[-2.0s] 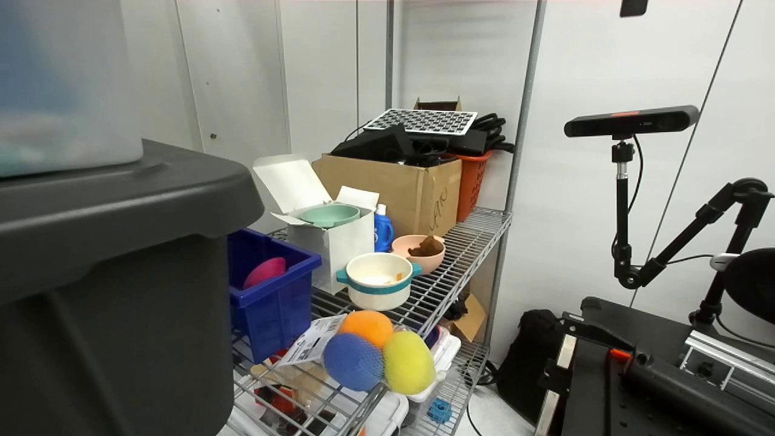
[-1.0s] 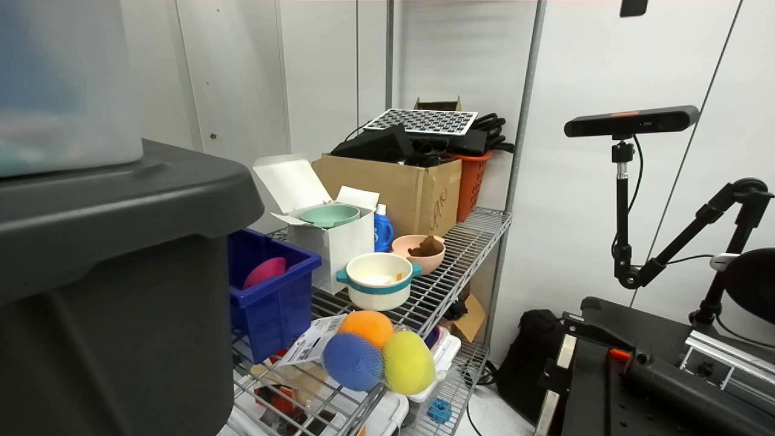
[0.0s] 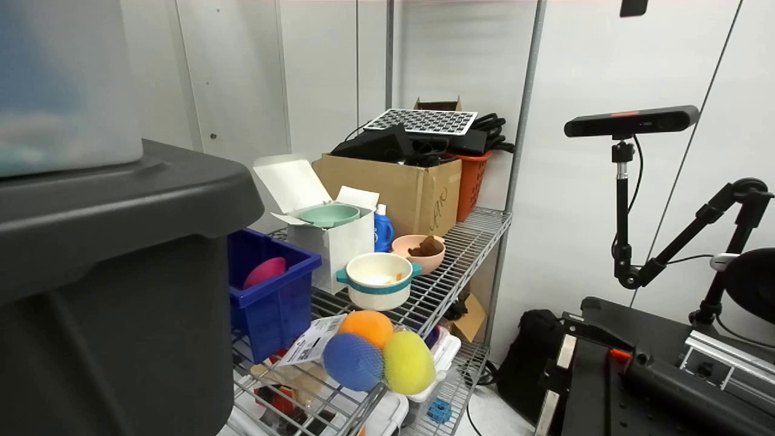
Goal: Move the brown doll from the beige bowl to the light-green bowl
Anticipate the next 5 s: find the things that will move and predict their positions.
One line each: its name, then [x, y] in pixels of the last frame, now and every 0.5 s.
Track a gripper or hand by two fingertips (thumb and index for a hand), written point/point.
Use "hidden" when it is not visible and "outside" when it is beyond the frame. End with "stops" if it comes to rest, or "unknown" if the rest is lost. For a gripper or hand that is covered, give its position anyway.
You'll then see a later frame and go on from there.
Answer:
gripper: [637, 12]/outside [637, 12]/outside [637, 12]/outside [637, 12]/outside [637, 12]/outside [637, 12]/outside [637, 12]/outside [637, 12]/outside [634, 20]/outside [584, 51]/[598, 37] [530, 92]/[528, 91]

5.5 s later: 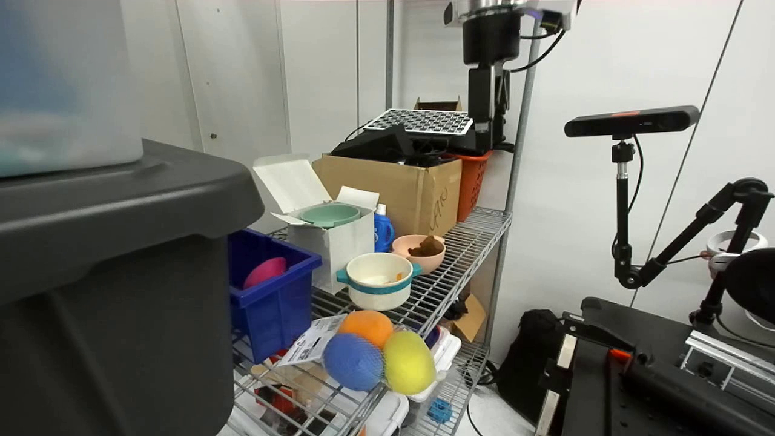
operator's hand: [724, 251]/[701, 254] [711, 258]/[689, 263] [704, 263]/[682, 268] [700, 266]/[678, 272] [692, 272]/[669, 279] [690, 274]/[667, 282] [689, 276]/[666, 285] [688, 279]/[665, 287] [689, 279]/[668, 288] [692, 276]/[673, 284] [707, 266]/[688, 272]
gripper: [497, 139]/[485, 149] [487, 171]/[473, 185] [478, 191]/[462, 207] [463, 195]/[442, 211] [448, 211]/[424, 226] [439, 227]/[412, 241] [436, 229]/[409, 243] [438, 237]/[411, 251] [436, 242]/[414, 254] [430, 250]/[423, 254] [422, 245]/[419, 246]

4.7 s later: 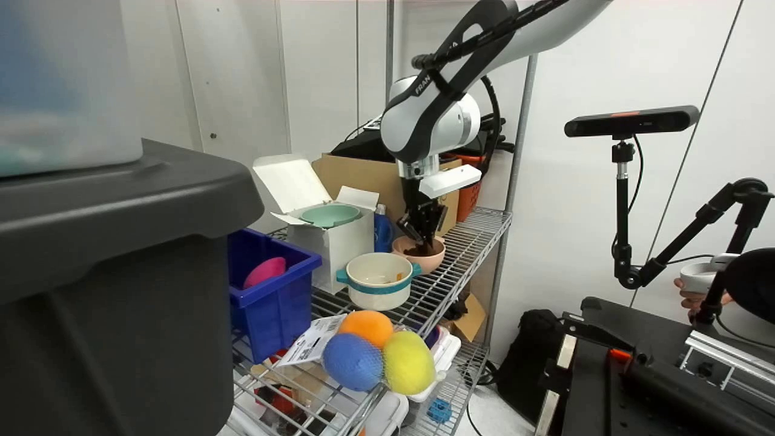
brown doll: [421, 249] [408, 238] [392, 213] [385, 192] [368, 186] [350, 190] [341, 188] [340, 198] [340, 213] stops
operator's hand: [694, 274]/[676, 282] [712, 262]/[693, 268] [719, 255]/[700, 260] [714, 253]/[694, 258] [705, 253]/[684, 258] [697, 254]/[675, 260] [696, 253]/[674, 260] [701, 249]/[680, 255] [706, 246]/[684, 249] outside outside
gripper: [429, 251]/[424, 253] [415, 237]/[412, 238] [403, 208]/[399, 209] [398, 185]/[395, 186] [377, 182]/[373, 183] [356, 188]/[352, 189] [350, 188]/[347, 189] [356, 175]/[334, 180] [371, 166]/[335, 174] [387, 159]/[351, 166] [425, 150]/[390, 159]

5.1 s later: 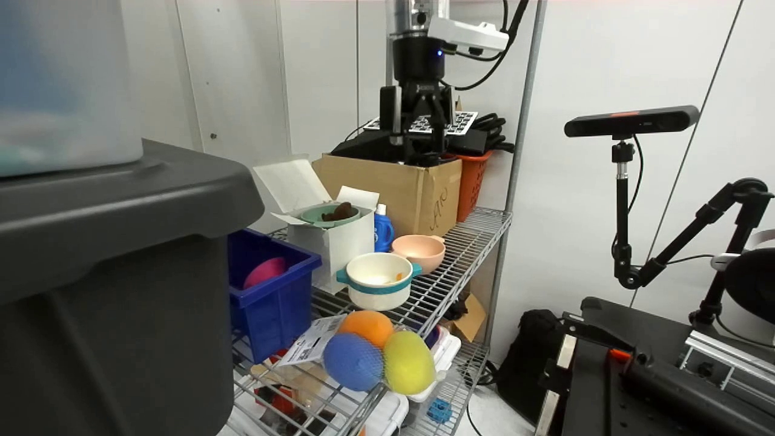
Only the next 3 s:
gripper: [437, 152]/[404, 160] [467, 168]/[438, 179] [473, 189]/[446, 204] [455, 214]/[428, 234] [448, 224]/[421, 245] [447, 229]/[420, 251] [447, 229]/[420, 252]

